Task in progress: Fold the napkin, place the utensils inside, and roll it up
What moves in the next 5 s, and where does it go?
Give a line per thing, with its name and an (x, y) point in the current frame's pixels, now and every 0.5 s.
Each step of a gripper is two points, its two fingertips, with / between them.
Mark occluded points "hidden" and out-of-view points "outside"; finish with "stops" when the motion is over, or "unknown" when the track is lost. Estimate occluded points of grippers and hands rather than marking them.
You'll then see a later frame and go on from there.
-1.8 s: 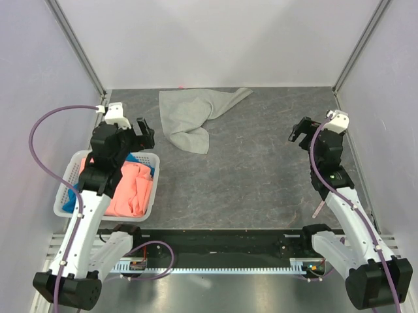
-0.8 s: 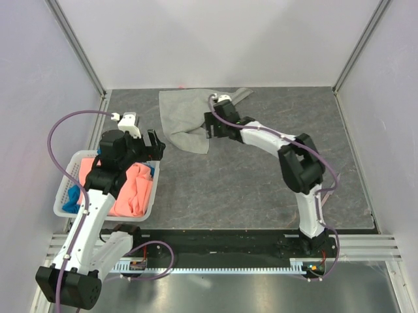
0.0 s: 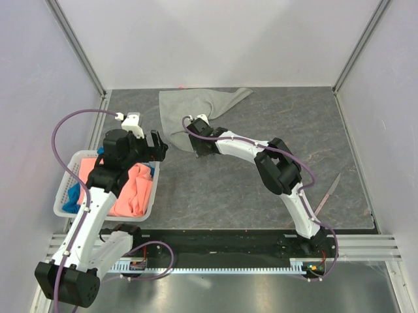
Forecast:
grey cloth napkin: (194, 116) (201, 120) (225, 135) (229, 137) (232, 139) (231, 139) (230, 139) (229, 138) (234, 134) (239, 131) (244, 144)
robot's left gripper: (145, 145)/(166, 145) (146, 145)/(166, 146) (172, 141)/(189, 141) (182, 150)/(196, 150) (182, 154)/(193, 155) (182, 151)/(191, 150) (185, 150)/(190, 150) (188, 150)/(188, 150) (185, 116)/(185, 116) (145, 87)/(145, 87) (181, 79)/(181, 79)
robot's right gripper: (201, 152)/(212, 148) (210, 150)/(210, 150) (274, 164)/(274, 164) (291, 165)/(291, 165) (288, 165)/(288, 165) (288, 166)/(288, 166) (287, 166)/(287, 166) (285, 166)/(285, 166) (294, 137)/(294, 137) (350, 99)/(350, 99) (317, 86)/(317, 86)

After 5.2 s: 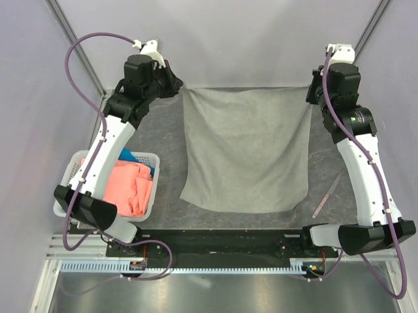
grey cloth napkin: (246, 149) (249, 98) (236, 123) (229, 157) stops
robot's left gripper: (182, 82)/(182, 82) (152, 78)/(152, 78) (139, 68)/(139, 68) (165, 96)/(175, 93) (167, 88)/(183, 83) (177, 122)/(193, 119) (175, 138)/(192, 138) stops
robot's right gripper: (315, 85)/(315, 85) (350, 81)/(350, 81) (344, 65)/(344, 65) (282, 94)/(288, 94) (274, 104)/(290, 105) (281, 159)/(296, 163) (284, 188)/(296, 192) (281, 196)/(288, 199) (273, 182)/(273, 182) (277, 184)/(284, 187) (293, 198)/(301, 201)

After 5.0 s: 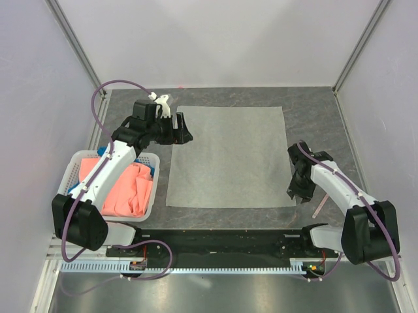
robot's left gripper: (175, 138)/(192, 138) (175, 138)/(192, 138) (175, 138)/(192, 138) (175, 138)/(192, 138) (175, 138)/(192, 138) (176, 138)/(193, 138) (177, 138)/(193, 138) (176, 137)/(193, 137) (183, 141)/(199, 141) (211, 132)/(219, 133) (210, 131)/(217, 132)
robot's right gripper: (293, 198)/(301, 201) (293, 200)/(300, 203) (289, 202)/(297, 205) (290, 202)/(293, 204) (295, 195)/(295, 195) (311, 188)/(311, 188) (297, 167)/(297, 167) (229, 137)/(229, 137) (221, 127)/(231, 129) (262, 121)/(272, 125) (269, 137)/(280, 140)

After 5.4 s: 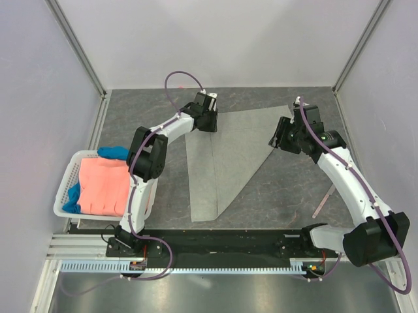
grey cloth napkin: (229, 152) (229, 152) (229, 152) (229, 152) (229, 152) (226, 150) (224, 149) (222, 148) (221, 147) stops
robot's left gripper: (212, 130)/(217, 131) (213, 131)/(218, 132) (212, 131)/(215, 132) (215, 132)/(215, 132) (213, 132)/(213, 132) (201, 123)/(201, 123) (196, 112)/(196, 112) (190, 115)/(190, 115) (187, 113)/(187, 113) stops

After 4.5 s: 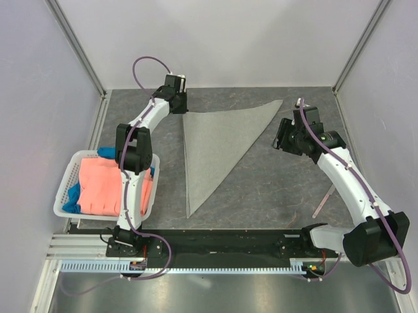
pink-handled knife: (327, 195) (327, 195) (327, 195) (327, 195) (327, 195) (327, 195) (326, 195) (315, 185) (294, 167) (287, 167) (283, 166)
robot's left gripper: (185, 112)/(185, 112) (184, 112)/(184, 112) (184, 114)/(185, 114) (175, 108)/(192, 107) (177, 136)/(194, 135) (188, 143)/(204, 144) stops
robot's right gripper: (273, 144)/(285, 148) (273, 145)/(285, 148) (274, 145)/(286, 149) (299, 153)/(311, 158) (322, 173)/(332, 179) (331, 180)/(342, 186) (333, 177)/(341, 183) (325, 171)/(327, 172) (298, 150)/(300, 151) (278, 157)/(288, 162) (282, 172)/(289, 174)

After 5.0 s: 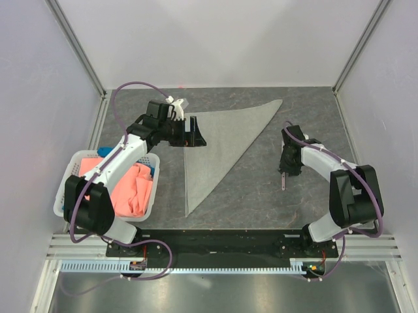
pink-handled knife: (283, 166) (281, 166) (254, 152) (236, 139) (237, 140) stops
robot's right gripper: (282, 173)/(289, 174) (283, 174)/(283, 174) (243, 160)/(243, 160) (229, 145)/(229, 145) (236, 147)/(236, 147) (235, 150)/(235, 150) (230, 146)/(236, 151) (232, 128)/(239, 132) (267, 112)/(273, 117) (278, 106)/(284, 112) (276, 100)/(281, 106)

